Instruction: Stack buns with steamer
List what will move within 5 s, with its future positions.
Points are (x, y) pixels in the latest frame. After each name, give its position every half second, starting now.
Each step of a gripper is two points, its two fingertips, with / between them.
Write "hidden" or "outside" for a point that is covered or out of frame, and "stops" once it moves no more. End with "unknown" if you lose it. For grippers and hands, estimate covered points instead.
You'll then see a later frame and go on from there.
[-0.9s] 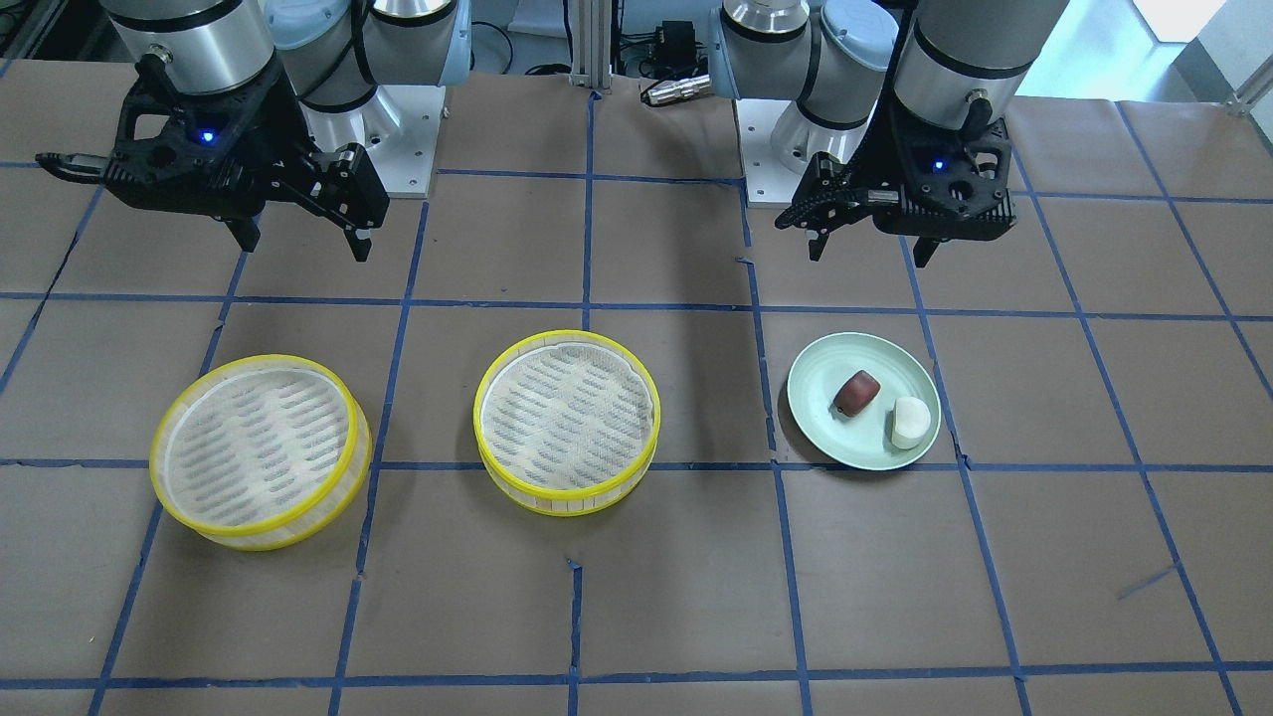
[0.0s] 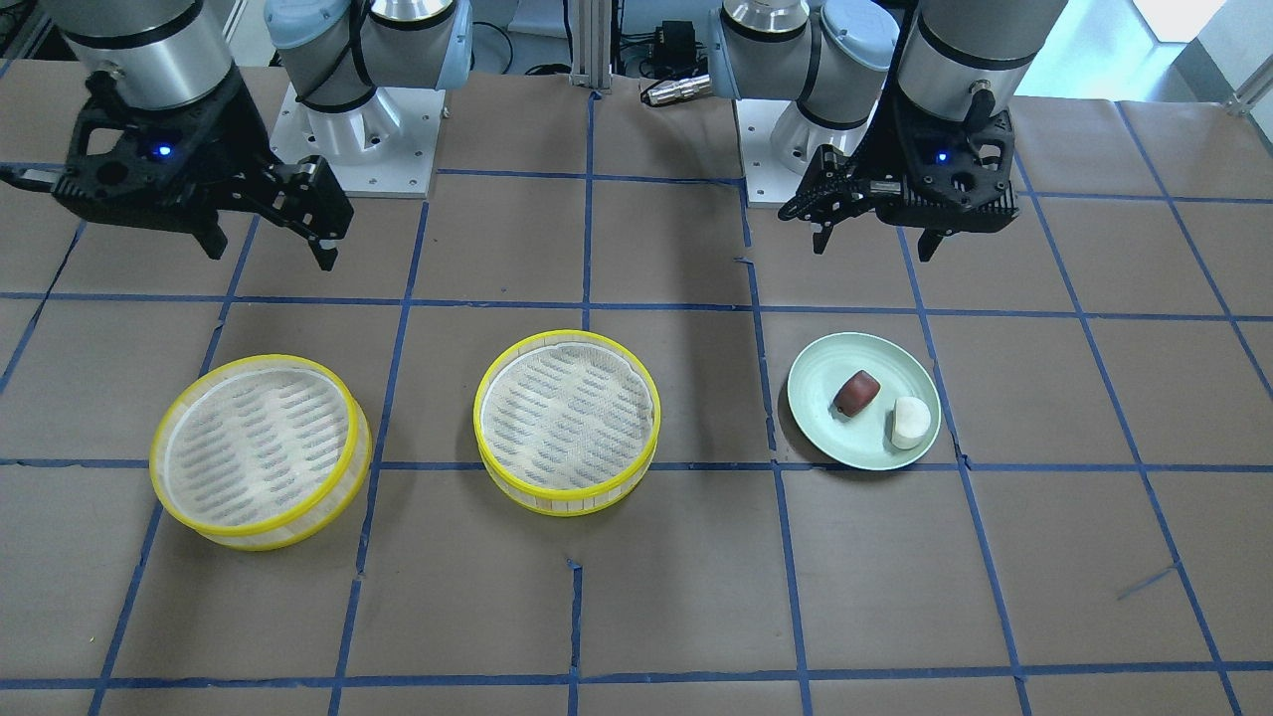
yellow-rimmed steamer basket: (261, 452) (261, 452) (261, 452) (260, 451) (258, 449) (257, 448) (245, 435) (244, 422) (323, 424) (385, 425) (426, 422)
white bun: (909, 422) (909, 422) (909, 422) (909, 423) (909, 425) (909, 427) (788, 422) (663, 416) (642, 414) (626, 414) (614, 414)
robot's left gripper: (914, 258)/(819, 251) (934, 318)/(848, 307) (987, 397)/(912, 384) (969, 419)/(901, 407) (936, 423)/(880, 411) (922, 423)/(893, 417) (859, 427)/(854, 427) (651, 397)/(646, 397) (612, 398)/(585, 400) (637, 393)/(564, 396) (674, 409)/(598, 407)
robot's right gripper: (314, 263)/(213, 253) (155, 275)/(63, 269) (149, 354)/(71, 354) (185, 425)/(116, 426) (183, 439)/(143, 439) (170, 442)/(164, 442) (152, 436)/(145, 436) (140, 415)/(133, 415) (205, 418)/(198, 418) (305, 414)/(298, 414) (329, 411)/(322, 410)

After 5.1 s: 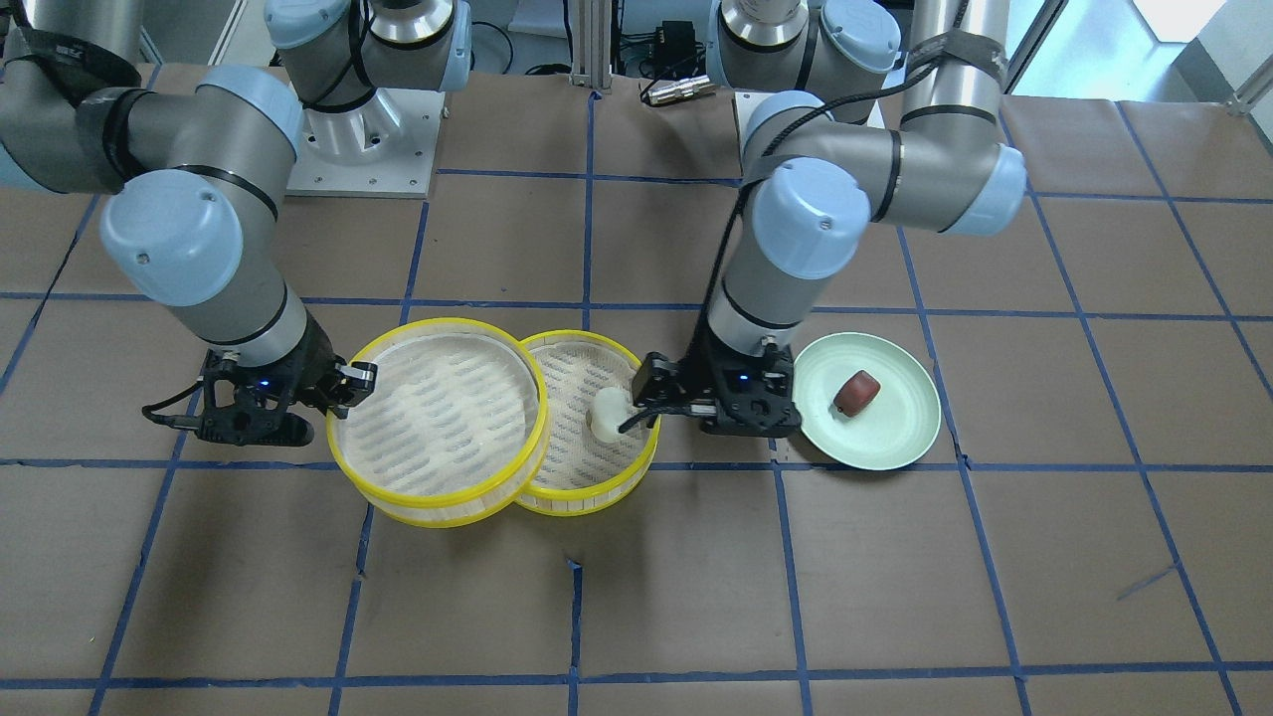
yellow-rimmed steamer basket: (438, 422) (510, 419) (549, 412) (563, 401) stops
brown bun: (857, 392) hidden hidden (859, 394) (829, 384) (793, 373) (736, 384) (662, 412) (589, 440) stops
robot's left gripper: (718, 423)/(642, 419) (874, 432)/(804, 422) (904, 407)/(840, 399) (879, 400)/(844, 396) (880, 406)/(873, 405) (844, 375)/(837, 375) (686, 358)/(680, 358) (597, 379)/(573, 382) (622, 376)/(544, 382) (726, 400)/(640, 389) (901, 296)/(806, 286)
robot's right gripper: (343, 409)/(336, 408) (423, 401)/(416, 401) (458, 398)/(451, 398) (474, 391)/(468, 391) (472, 389)/(465, 389) (481, 387)/(414, 383) (422, 282)/(325, 276) (380, 242)/(280, 234) (386, 223)/(287, 218) stops

